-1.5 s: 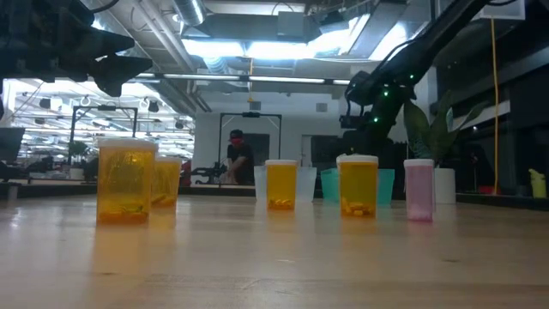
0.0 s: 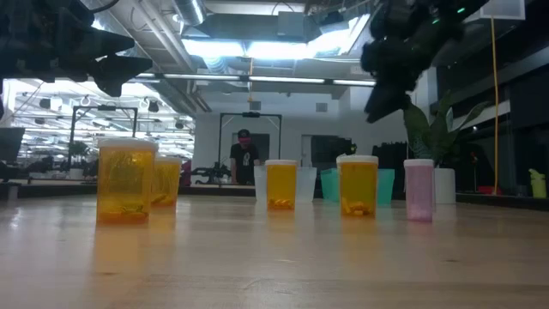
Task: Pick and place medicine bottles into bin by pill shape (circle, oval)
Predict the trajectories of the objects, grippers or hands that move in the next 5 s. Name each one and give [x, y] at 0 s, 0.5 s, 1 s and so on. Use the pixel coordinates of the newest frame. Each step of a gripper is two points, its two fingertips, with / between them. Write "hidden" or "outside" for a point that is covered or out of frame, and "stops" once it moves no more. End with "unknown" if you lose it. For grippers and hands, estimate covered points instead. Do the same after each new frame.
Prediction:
pink pill bottle: [419, 190] [418, 190] [417, 190] [416, 190] [415, 190] [415, 190] [391, 154] [381, 137] hidden [374, 183] [374, 185]
robot's right gripper: [366, 113]/[369, 122] [479, 153]/[460, 166] [457, 184]/[435, 189] [434, 175]/[410, 178] [419, 178]/[393, 181] [420, 181]/[404, 183] [390, 149]/[386, 147] [373, 131]/[377, 130] [369, 167]/[373, 166] [363, 177]/[369, 176] [358, 167]/[366, 166]

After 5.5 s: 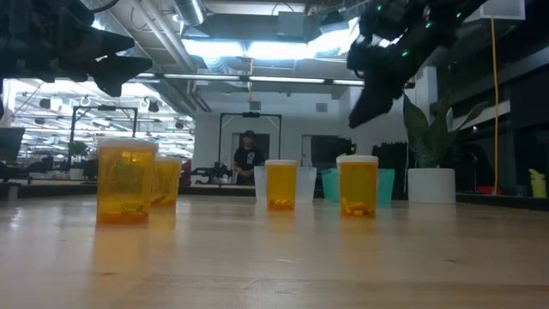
amber pill bottle: [358, 185] [358, 185] [358, 185] [357, 185] [349, 175] [323, 131] hidden hidden hidden hidden hidden
robot's right gripper: [350, 121]/[351, 128] [430, 131]/[406, 139] [415, 146]/[395, 154] [368, 188]/[353, 187] [357, 184]/[347, 183] [306, 113]/[306, 112] [277, 135]/[283, 134] [271, 172]/[276, 171] [270, 172]/[278, 171] [284, 130]/[289, 137] [342, 130]/[333, 141]

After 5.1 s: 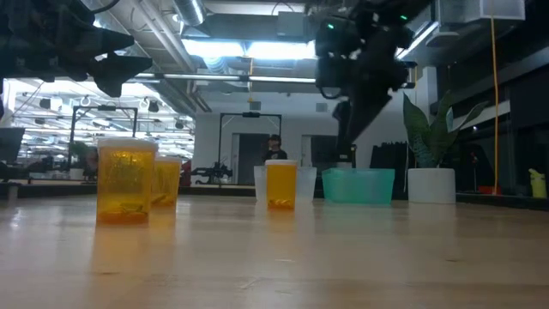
amber pill bottle: [281, 185] [281, 185] [281, 185] [278, 185] [276, 174] [293, 153] [292, 162] [284, 176] [279, 183] stops
robot's right gripper: [349, 140]/[340, 150] [345, 170]/[334, 173] [307, 185]/[302, 183] [276, 186]/[270, 186] [270, 173]/[269, 175] [287, 110]/[291, 112] [283, 160]/[287, 161] [271, 169]/[276, 171] [270, 174]/[275, 176] [262, 143]/[267, 147] [229, 112]/[223, 118]

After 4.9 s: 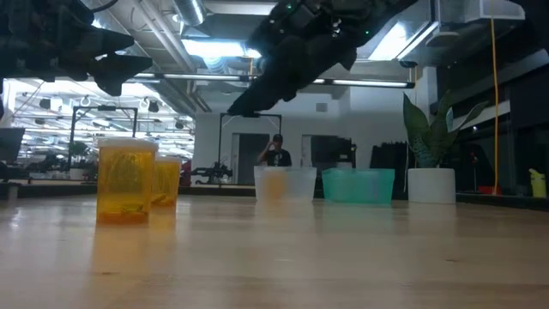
amber pill bottle: [164, 182] [164, 182] [164, 182] [164, 182] [164, 182] [164, 182] [164, 182] [179, 175] [215, 159] [252, 142] [280, 141]
robot's right gripper: [236, 106]/[231, 114] [214, 120]/[210, 123] [198, 128]/[204, 131] [192, 168]/[201, 167] [151, 174]/[162, 174] [147, 179]/[159, 180] [154, 161]/[167, 164] [157, 164]/[168, 166] [175, 153]/[183, 157] [242, 117]/[247, 121] [283, 138]/[290, 140]

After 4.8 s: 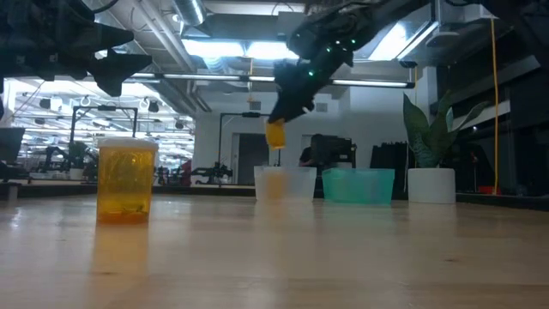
amber pill bottle: [274, 132] [288, 154] [296, 170] [295, 175] [294, 181] stops
amber pill bottle: [125, 180] [125, 180] [125, 180] [125, 180] [125, 180] [125, 180] [125, 180] [125, 180] [125, 180] [159, 182] [210, 183]
robot's left gripper: [151, 59]/[133, 39] [151, 60]/[134, 39] [151, 60]/[134, 39] [151, 60]/[134, 39] [151, 60]/[134, 39] [151, 60]/[134, 39] [151, 58]/[134, 36] [134, 111]/[113, 82] [70, 171]/[28, 134] [106, 191]/[71, 153] [192, 179]/[173, 143]
robot's right gripper: [269, 121]/[275, 124] [287, 147]/[294, 149] [291, 158]/[298, 160] [292, 170]/[298, 171] [290, 168]/[299, 169] [275, 101]/[278, 111] [287, 95]/[286, 108] [306, 85]/[304, 99] [305, 86]/[305, 101] [306, 87]/[305, 101] [309, 89]/[307, 103]

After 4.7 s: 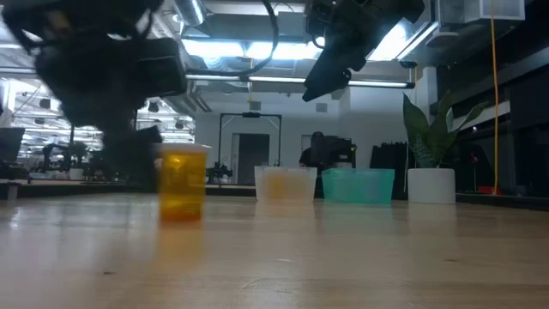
amber pill bottle: [182, 183] [229, 183] [277, 184] [305, 185] [305, 185] [305, 185] [305, 185] [305, 185] [304, 185] [302, 163] [301, 135]
robot's left gripper: [156, 178]/[131, 141] [191, 168]/[167, 119] [276, 171]/[268, 135] [283, 133]/[271, 95] [194, 124]/[182, 108] [165, 124]/[157, 111] [155, 125]/[146, 112] stops
robot's right gripper: [306, 87]/[305, 101] [314, 94]/[312, 106] [320, 105]/[319, 112] [343, 100]/[346, 101] [378, 105]/[378, 108] [377, 130]/[374, 131] [381, 160]/[367, 160] [347, 171]/[329, 169] [315, 179]/[300, 177] [307, 174]/[294, 173] [303, 147]/[299, 143]

